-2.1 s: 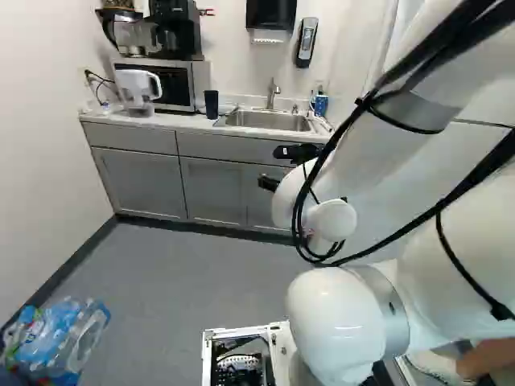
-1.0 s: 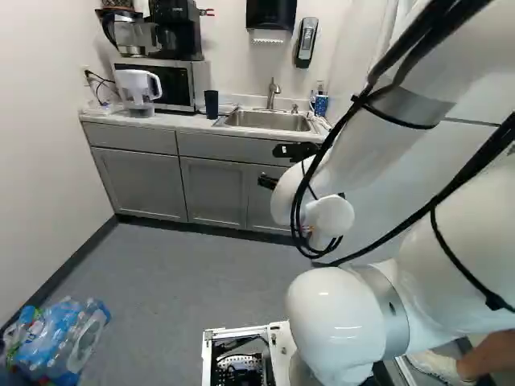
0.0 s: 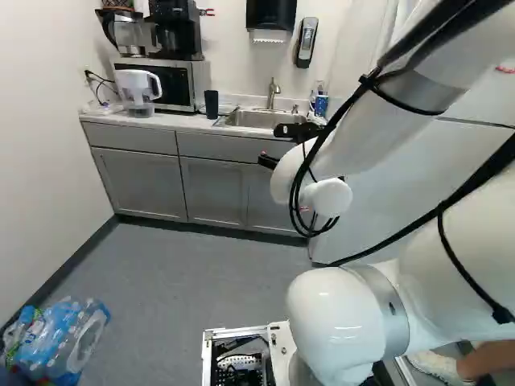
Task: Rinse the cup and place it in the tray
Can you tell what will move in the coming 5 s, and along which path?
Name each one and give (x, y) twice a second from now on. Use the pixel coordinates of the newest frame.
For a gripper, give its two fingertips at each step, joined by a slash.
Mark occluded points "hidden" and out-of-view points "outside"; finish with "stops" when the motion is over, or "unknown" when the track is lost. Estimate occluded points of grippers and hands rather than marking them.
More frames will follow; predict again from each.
black robot gripper: (263, 154)/(310, 159) (263, 144)/(310, 150) (263, 132)/(310, 138) (263, 121)/(310, 127) (263, 111)/(310, 116) (263, 105)/(310, 110) (263, 99)/(309, 103) (262, 92)/(309, 97) (262, 88)/(309, 93) (263, 83)/(309, 88) (263, 80)/(310, 85)

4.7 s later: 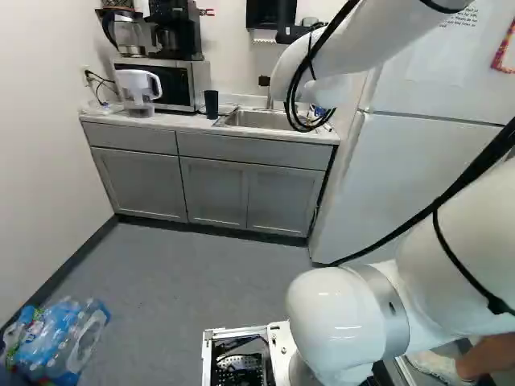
dark blue cup: (212, 105) (212, 105) (211, 106) (210, 108) (209, 111) (209, 113) (213, 116) (220, 119) (220, 120) stops

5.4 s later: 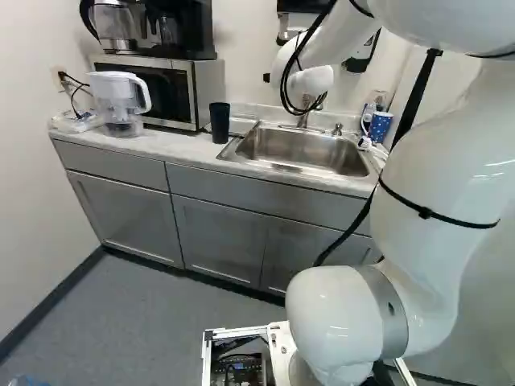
black robot gripper: (266, 78)/(306, 82) (267, 81)/(305, 85) (270, 86)/(305, 90) (274, 87)/(308, 91) (276, 82)/(310, 86) (278, 79)/(312, 83) (282, 79)/(317, 83) (290, 82)/(327, 86) (293, 96)/(330, 101) (294, 114)/(331, 119) (295, 129)/(332, 135)

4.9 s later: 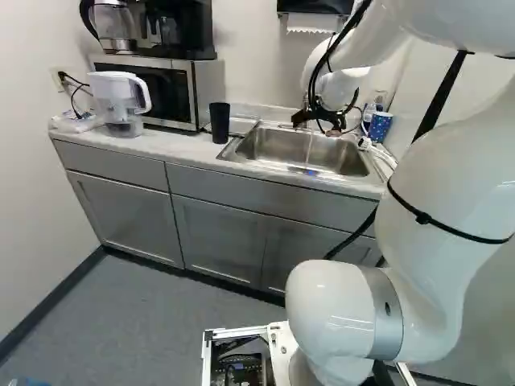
black robot gripper: (295, 128)/(332, 133) (293, 133)/(330, 141) (286, 134)/(323, 141) (274, 136)/(311, 140) (262, 137)/(298, 138) (249, 137)/(286, 137) (237, 136)/(275, 137) (224, 135)/(263, 136) (217, 128)/(255, 130) (210, 120)/(246, 124) (206, 114)/(243, 118)

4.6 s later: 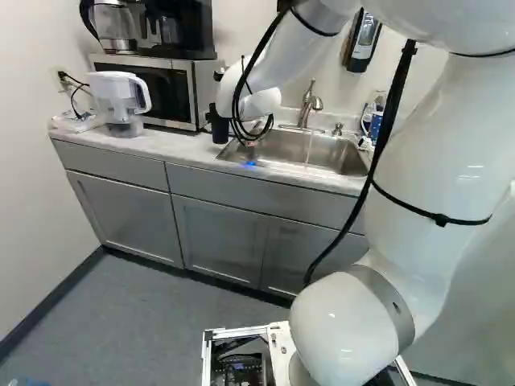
dark blue cup: (220, 123) (220, 123) (220, 123) (220, 123) (220, 123) (220, 122) (222, 119) (226, 113) (234, 106) (247, 100) (260, 101)
black robot gripper: (208, 119)/(245, 123) (206, 112)/(243, 116) (204, 108)/(241, 112) (204, 112)/(240, 116) (204, 117)/(239, 121) (206, 120)/(237, 124) (210, 122)/(233, 125) (215, 119)/(236, 122) (223, 113)/(244, 116) (235, 107)/(257, 110) (248, 109)/(270, 111)

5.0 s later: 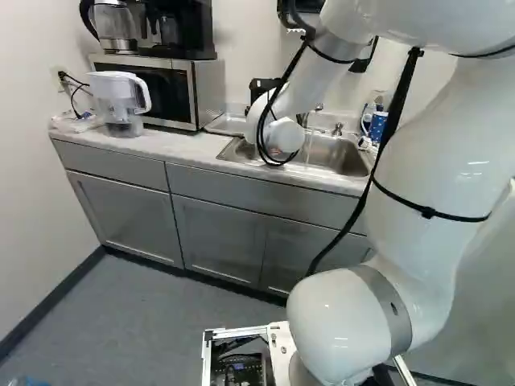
black robot gripper: (248, 109)/(270, 111) (260, 117)/(282, 120) (273, 126)/(294, 128) (284, 133)/(306, 135) (293, 133)/(315, 136) (297, 133)/(319, 136) stops

